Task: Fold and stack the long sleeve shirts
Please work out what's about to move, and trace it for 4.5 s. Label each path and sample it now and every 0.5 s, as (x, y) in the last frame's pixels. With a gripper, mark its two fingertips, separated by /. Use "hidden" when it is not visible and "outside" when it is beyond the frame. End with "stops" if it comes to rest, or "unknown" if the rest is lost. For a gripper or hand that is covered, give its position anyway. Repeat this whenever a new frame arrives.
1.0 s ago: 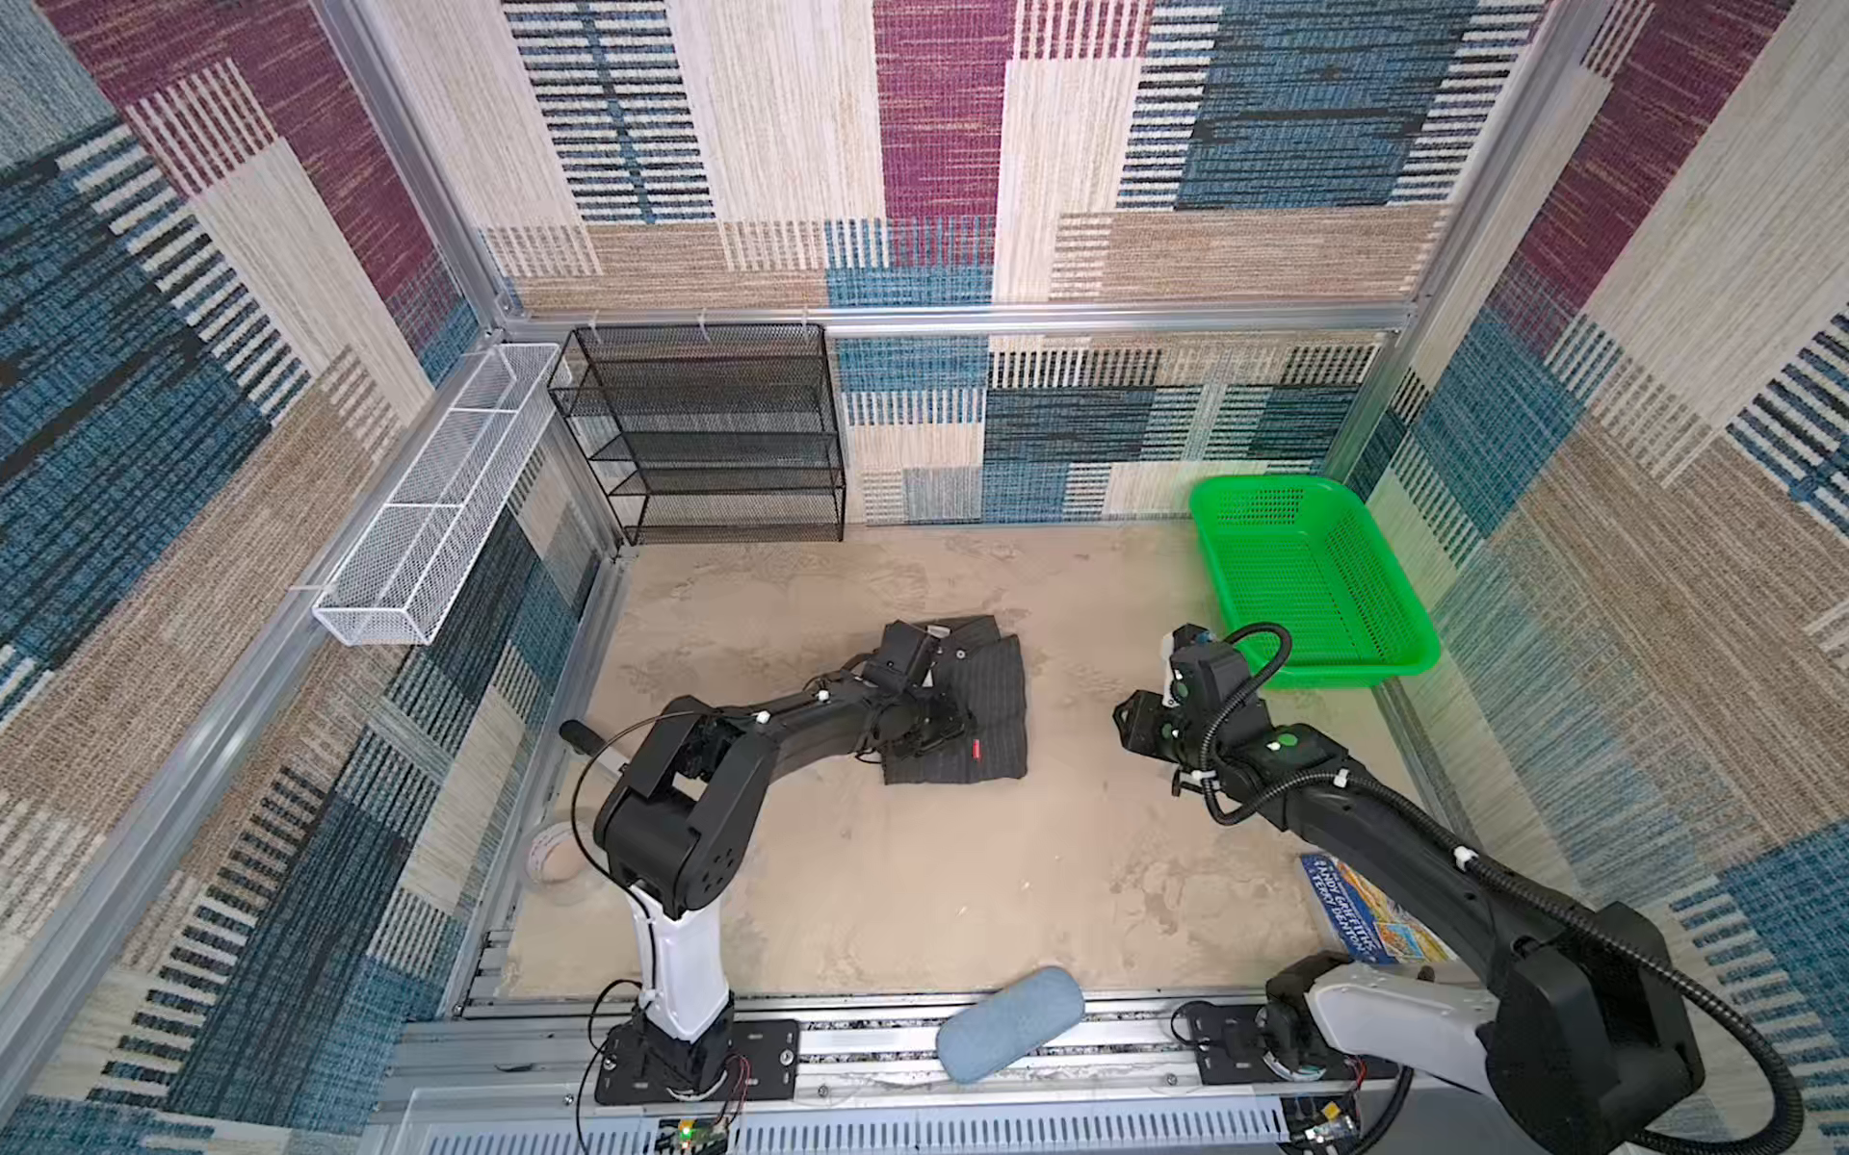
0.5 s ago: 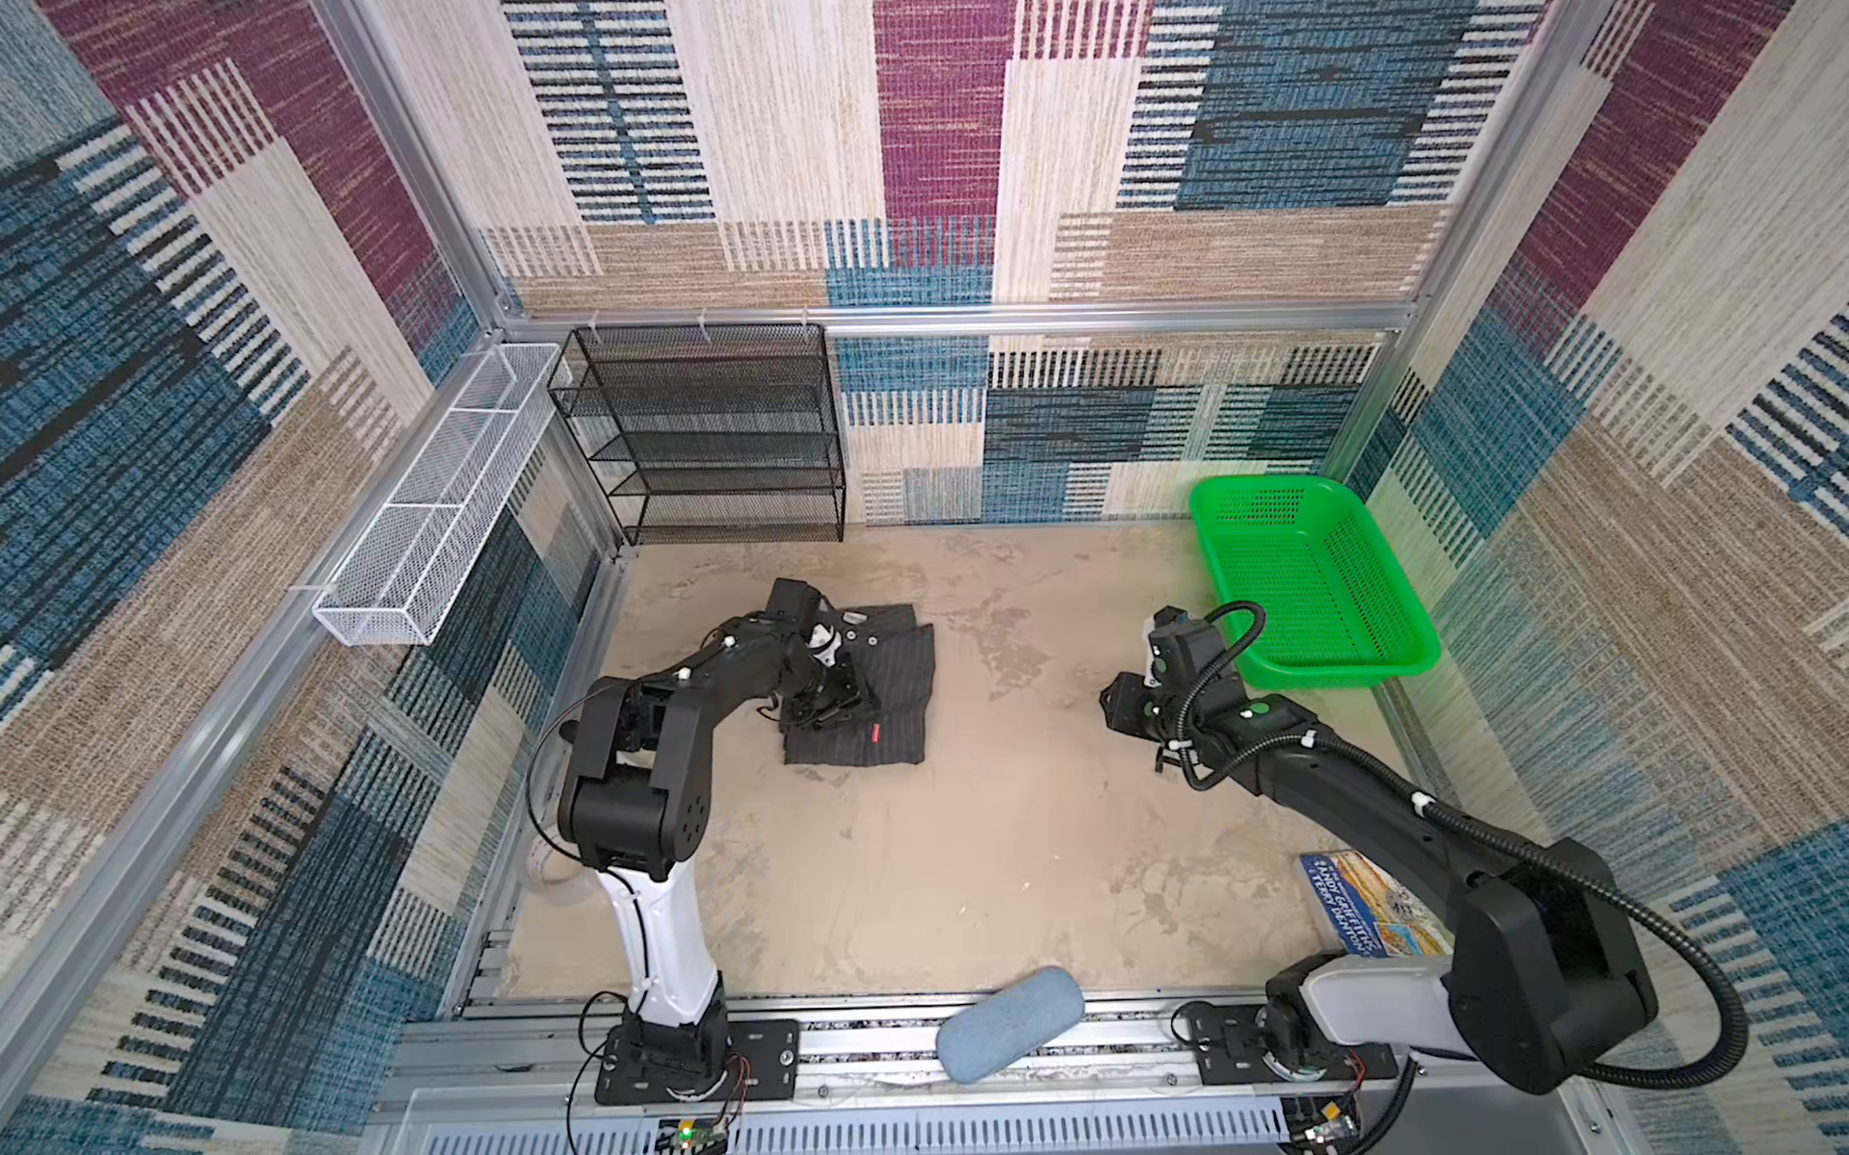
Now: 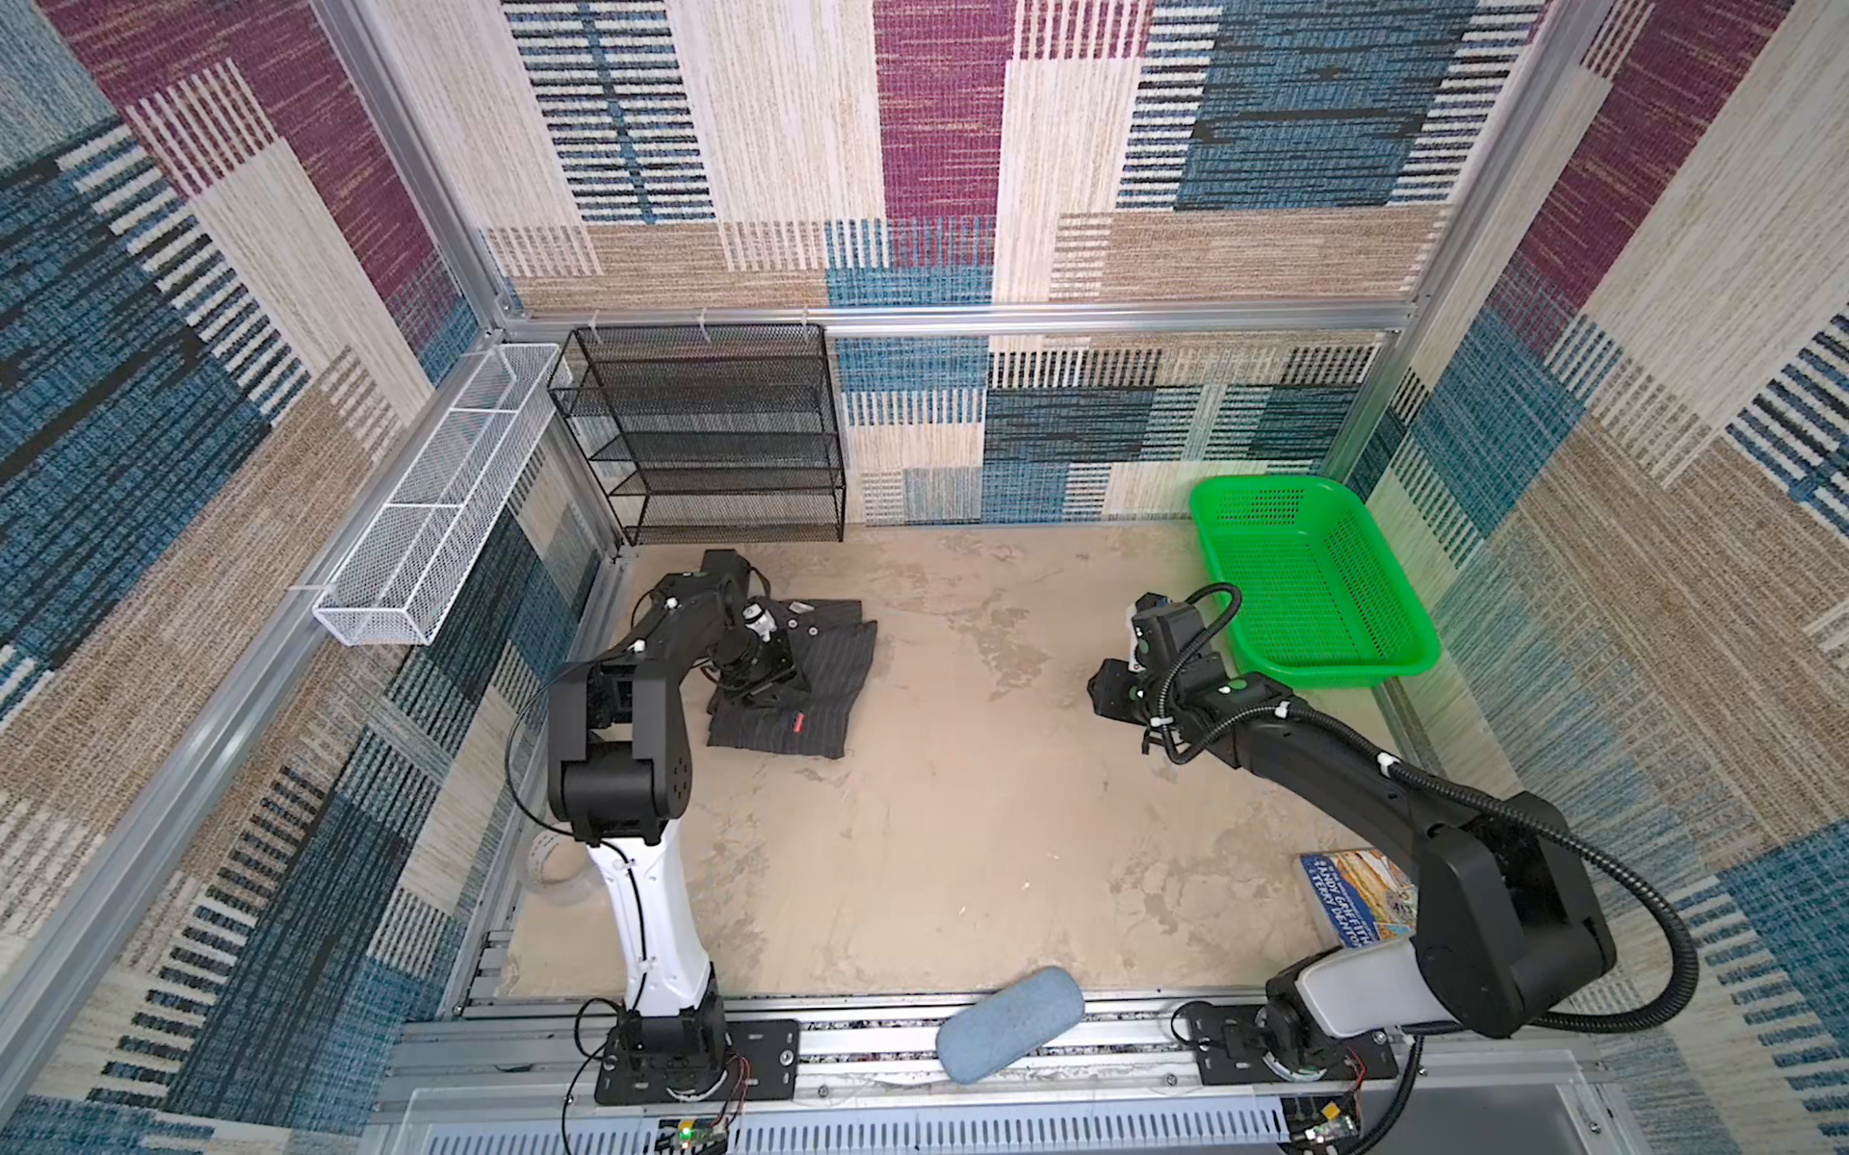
folded dark gray shirt: (792, 676) (789, 676) (786, 667) (751, 641) stops
blue paperback book: (1378, 907) (1378, 907) (1378, 907) (1378, 907) (1404, 905) (1431, 904) (1436, 904) (1387, 907) stops
robot's left gripper: (788, 702)/(812, 690) (808, 695)/(837, 684) (825, 702)/(855, 692) (783, 684)/(811, 671) (750, 672)/(814, 646) (660, 728)/(739, 709) (673, 718)/(747, 705) (679, 718)/(748, 705) (681, 699)/(751, 688) (700, 689)/(768, 685)
robot's right gripper: (1091, 685)/(1114, 690) (1097, 685)/(1120, 690) (1098, 697)/(1121, 702) (1093, 694)/(1115, 700) (1106, 677)/(1174, 689) (1193, 710)/(1273, 726) (1229, 711)/(1310, 729) (1212, 678)/(1290, 691) (1203, 657)/(1279, 666) (1201, 658)/(1276, 667)

